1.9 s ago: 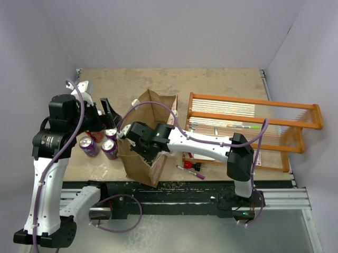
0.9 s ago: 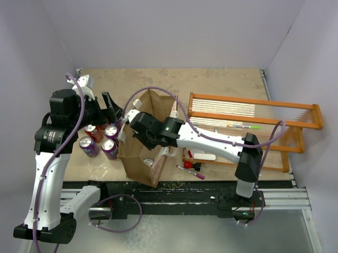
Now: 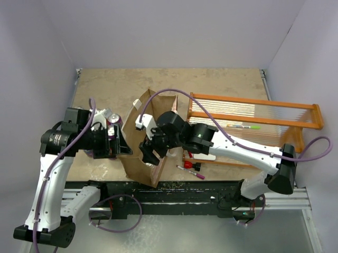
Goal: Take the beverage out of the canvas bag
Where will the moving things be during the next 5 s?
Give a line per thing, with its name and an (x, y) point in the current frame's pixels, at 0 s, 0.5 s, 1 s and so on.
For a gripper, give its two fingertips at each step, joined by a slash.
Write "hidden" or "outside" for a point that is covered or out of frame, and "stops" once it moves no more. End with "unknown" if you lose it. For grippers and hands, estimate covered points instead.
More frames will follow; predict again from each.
red soda can: (149, 165) (149, 166) (148, 167) (148, 167) (148, 167) hidden (150, 131) hidden (155, 138) stops
robot's left gripper: (116, 155)/(132, 152) (115, 170)/(128, 166) (116, 170)/(128, 166) (115, 169)/(128, 165) (114, 165)/(128, 162) (113, 159)/(129, 155) (107, 148)/(125, 145) (107, 140)/(125, 138) (110, 136)/(127, 134) (110, 136)/(127, 133) (111, 134)/(128, 131)
robot's right gripper: (143, 160)/(149, 146) (140, 171)/(144, 152) (141, 163)/(149, 144) (142, 170)/(148, 150) (146, 168)/(153, 150) (150, 164)/(156, 151) (148, 141)/(158, 131) (145, 129)/(157, 119) (149, 135)/(159, 125) (151, 142)/(160, 132) (146, 136)/(159, 122)

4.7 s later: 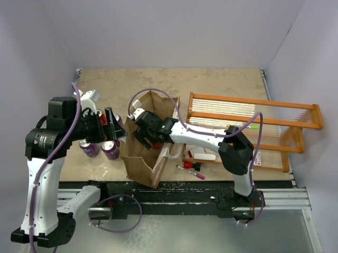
red soda can: (156, 140) (155, 139) (155, 139) (155, 139) (155, 139) (155, 139) (155, 128) (149, 112) (138, 98) hidden (66, 117)
robot's left gripper: (110, 135)/(127, 132) (113, 130)/(130, 127) (121, 120)/(135, 117) (147, 126)/(162, 126) (148, 131)/(165, 133) (149, 139)/(165, 142) (147, 138)/(160, 141) (140, 119)/(154, 122) (111, 88)/(129, 89) (69, 97)/(85, 90) (60, 124)/(70, 113)
robot's right gripper: (148, 142)/(160, 129) (143, 118)/(160, 104) (179, 73)/(204, 65) (193, 61)/(220, 55) (198, 63)/(225, 56) (197, 64)/(224, 56) (196, 65)/(223, 56) (192, 66)/(218, 56) (189, 68)/(214, 58) (186, 71)/(210, 60) (191, 75)/(217, 63)

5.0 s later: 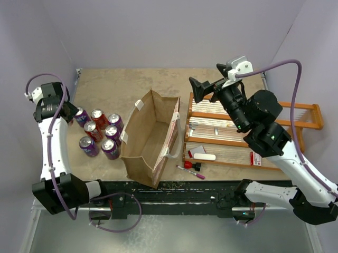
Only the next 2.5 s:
red soda can: (66, 117) (73, 128) (77, 131) stops
robot's left gripper: (60, 126)/(71, 114) (70, 135)/(79, 124) (74, 137)/(81, 126) (74, 140)/(84, 126) (64, 132)/(75, 116) (84, 79)/(104, 73)
robot's right gripper: (191, 76)/(217, 63) (198, 81)/(224, 68) (200, 81)/(226, 68) (198, 83)/(224, 70) (191, 84)/(216, 72) (200, 82)/(226, 78)

